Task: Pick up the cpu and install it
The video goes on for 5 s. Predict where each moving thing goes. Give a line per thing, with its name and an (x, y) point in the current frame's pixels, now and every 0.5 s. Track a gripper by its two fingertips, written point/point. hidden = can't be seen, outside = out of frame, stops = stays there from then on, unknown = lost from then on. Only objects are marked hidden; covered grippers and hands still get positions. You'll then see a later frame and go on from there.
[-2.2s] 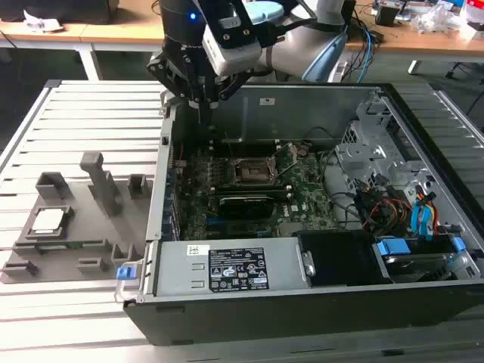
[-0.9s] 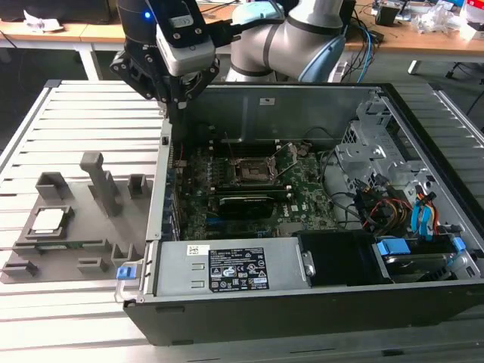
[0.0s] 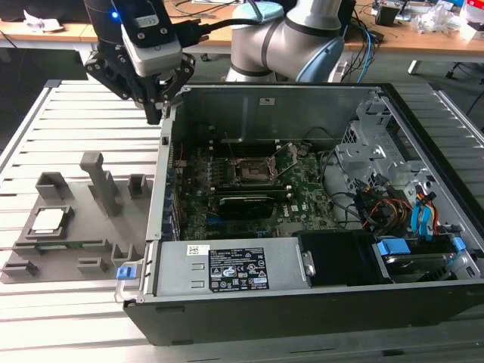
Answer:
gripper: (161, 134)/(161, 134) (150, 135)/(150, 135) (141, 135)/(141, 135) (134, 135)/(133, 135) (121, 136)/(121, 136) (106, 136)/(106, 136) (96, 137)/(96, 137) (85, 137)/(84, 137) (71, 138)/(71, 138) (58, 139)/(57, 139) (44, 140)/(44, 140)

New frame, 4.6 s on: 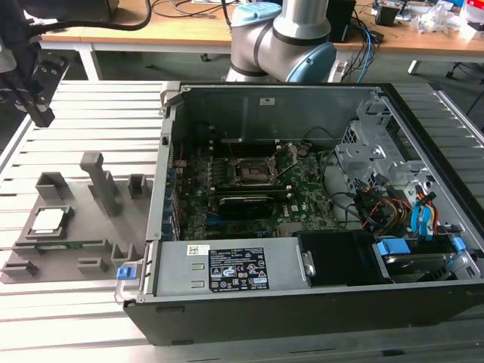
gripper: (56, 139)/(55, 139) (42, 140)/(42, 140) (34, 143)/(34, 143) (24, 148)/(24, 148) (17, 155)/(17, 155) (17, 156)/(16, 156) (17, 156)/(16, 156) (16, 156)/(16, 156) (24, 156)/(8, 156) (33, 155)/outside (32, 160)/outside

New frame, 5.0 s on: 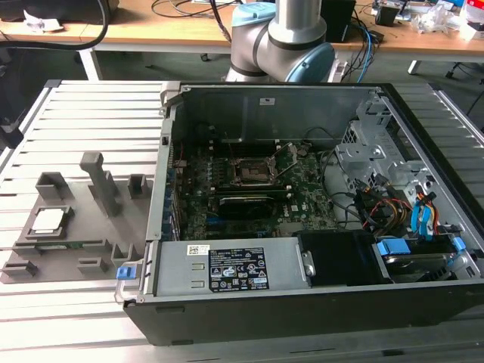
gripper: (32, 160)/outside (32, 160)/outside (33, 162)/outside (35, 165)/outside (36, 167)/(0, 167) (37, 168)/(2, 168) (38, 170)/(3, 169) (39, 171)/(4, 171) (40, 173)/(5, 172) (42, 175)/(7, 175) (43, 177)/(8, 176)

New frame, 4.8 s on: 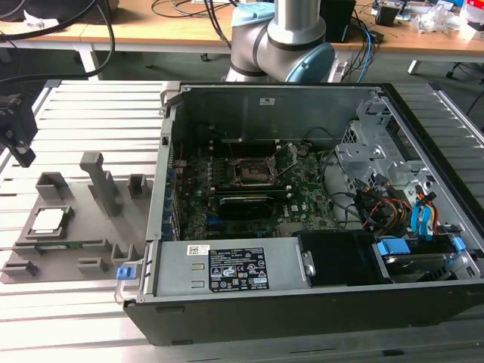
gripper: (42, 176)/(8, 176) (43, 178)/(9, 177) (45, 179)/(10, 179) (46, 182)/(12, 181) (47, 183)/(14, 183) (49, 186)/(15, 185) (50, 187)/(16, 187) (51, 189)/(18, 188) (52, 190)/(19, 190) (53, 192)/(20, 192) (55, 196)/(23, 195)

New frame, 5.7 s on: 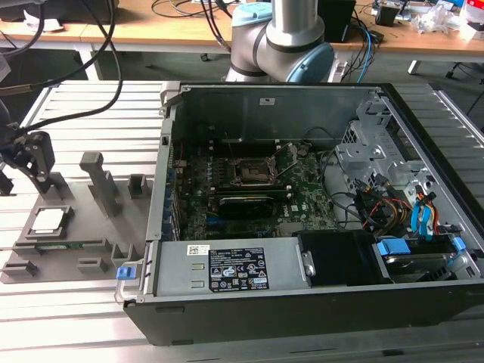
gripper: (57, 199)/(25, 200) (56, 200)/(23, 202) (55, 201)/(23, 203) (55, 203)/(23, 204) (56, 204)/(24, 206) (56, 206)/(25, 207) (57, 207)/(25, 208) (58, 208)/(26, 210) (58, 211)/(27, 212) (61, 216)/(30, 217) (67, 216)/(38, 218)

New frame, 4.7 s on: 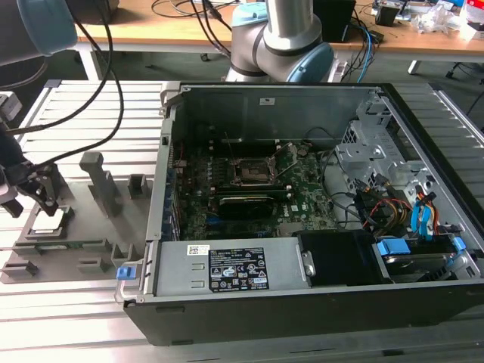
gripper: (63, 218)/(33, 220) (68, 216)/(39, 217) (71, 223)/(43, 226) (72, 223)/(44, 227) (71, 222)/(43, 226) (70, 222)/(42, 226) (69, 226)/(41, 229) (72, 224)/(43, 228) stops

